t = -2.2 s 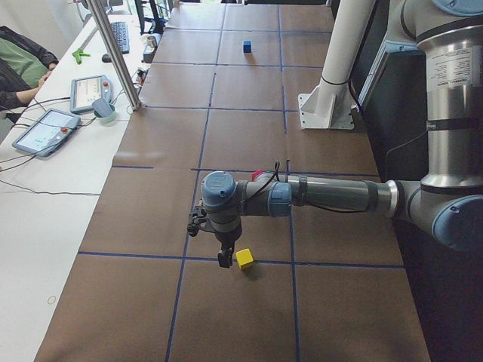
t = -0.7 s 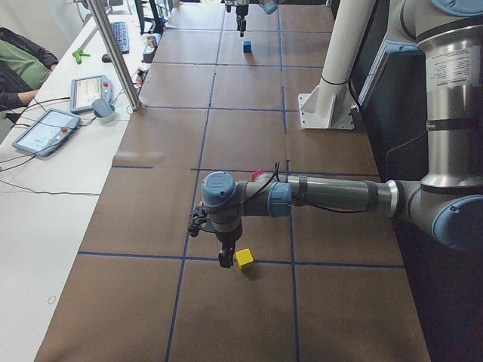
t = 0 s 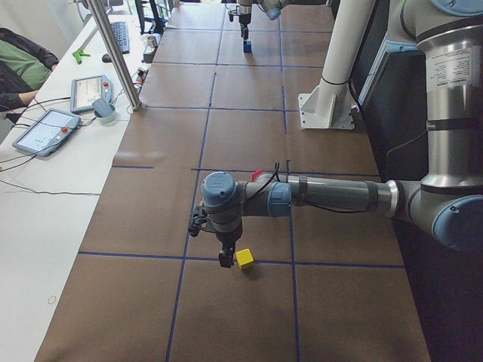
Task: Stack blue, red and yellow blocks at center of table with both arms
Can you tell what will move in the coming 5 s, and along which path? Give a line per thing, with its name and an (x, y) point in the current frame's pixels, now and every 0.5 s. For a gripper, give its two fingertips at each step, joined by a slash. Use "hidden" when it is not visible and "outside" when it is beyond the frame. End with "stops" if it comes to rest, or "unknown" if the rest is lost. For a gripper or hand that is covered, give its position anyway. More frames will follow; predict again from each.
blue block: (247, 47) (247, 46) (246, 50) (241, 64) (238, 78) (238, 92) (237, 106) stops
robot's left gripper: (231, 264)/(238, 238) (231, 264)/(238, 238) (231, 264)/(238, 238) (231, 263)/(238, 238) (231, 264)/(238, 238) (231, 264)/(238, 238) (231, 264)/(238, 238) (230, 263)/(237, 237) (226, 251)/(235, 227) (206, 230)/(219, 209) (206, 211)/(223, 194)
robot's right gripper: (244, 47)/(242, 41) (247, 52)/(244, 45) (245, 51)/(244, 47) (239, 67)/(239, 62) (234, 93)/(234, 87) (235, 111)/(236, 105) (236, 114)/(237, 105) (231, 109)/(233, 98) (217, 81)/(218, 72) (213, 44)/(210, 36) (227, 16)/(222, 9)

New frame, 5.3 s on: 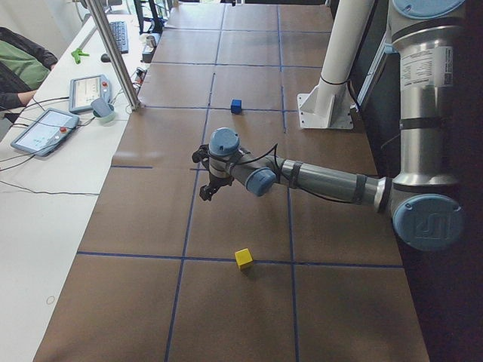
red block: hidden hidden (259, 178) (260, 177) (261, 176) (262, 172) (259, 156) (251, 133) (243, 110) (239, 99) (238, 99)
robot's left gripper: (214, 194)/(233, 182) (227, 178)/(246, 169) (240, 174)/(258, 167) (249, 179)/(267, 171) (255, 182)/(271, 174) (259, 179)/(268, 174) (255, 161)/(263, 153) (247, 127)/(252, 119) (240, 106)/(243, 99) (239, 100)/(241, 94) (238, 102)/(240, 95)
robot's right gripper: (237, 6)/(231, 0) (251, 2)/outside stops

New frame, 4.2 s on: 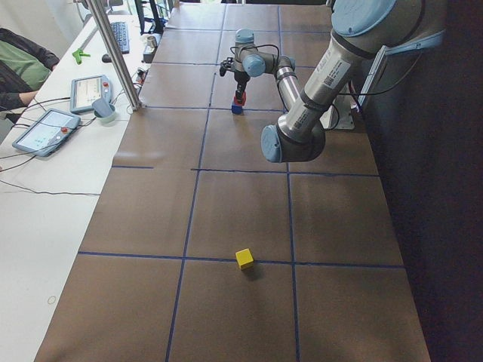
robot's left gripper: (239, 101)/(241, 94) (239, 101)/(240, 95) (238, 102)/(240, 96) (237, 103)/(239, 96) (236, 103)/(238, 97) (236, 103)/(239, 97) (236, 103)/(239, 96) (235, 102)/(237, 93) (226, 111)/(230, 98) (215, 157)/(225, 143) (235, 215)/(240, 195)

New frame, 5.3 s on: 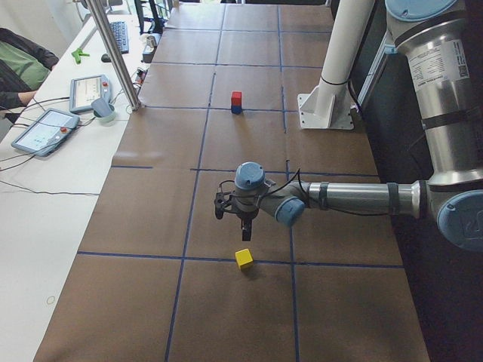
yellow block: (244, 259) (244, 259) (244, 259) (242, 254) (239, 247) (234, 230) (228, 179) (224, 127) (226, 100) (232, 93) (236, 89)
robot's left gripper: (246, 237)/(246, 215) (255, 265)/(252, 241) (253, 270)/(250, 246) (249, 272)/(246, 253) (245, 268)/(244, 254) (235, 232)/(236, 219) (220, 175)/(223, 164) (214, 124)/(218, 116) (228, 100)/(232, 93) (233, 92)/(236, 87) (235, 92)/(238, 86)

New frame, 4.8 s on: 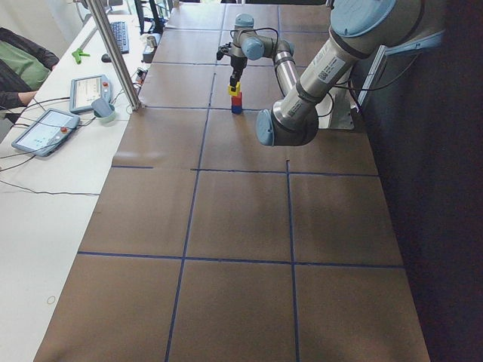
robot's left gripper: (234, 92)/(237, 87) (236, 93)/(239, 87) (237, 93)/(240, 88) (238, 94)/(240, 88) (237, 94)/(240, 88) (236, 92)/(240, 82) (229, 96)/(234, 84) (209, 145)/(218, 130) (206, 225)/(216, 203) (222, 258)/(228, 232) (230, 263)/(234, 237)

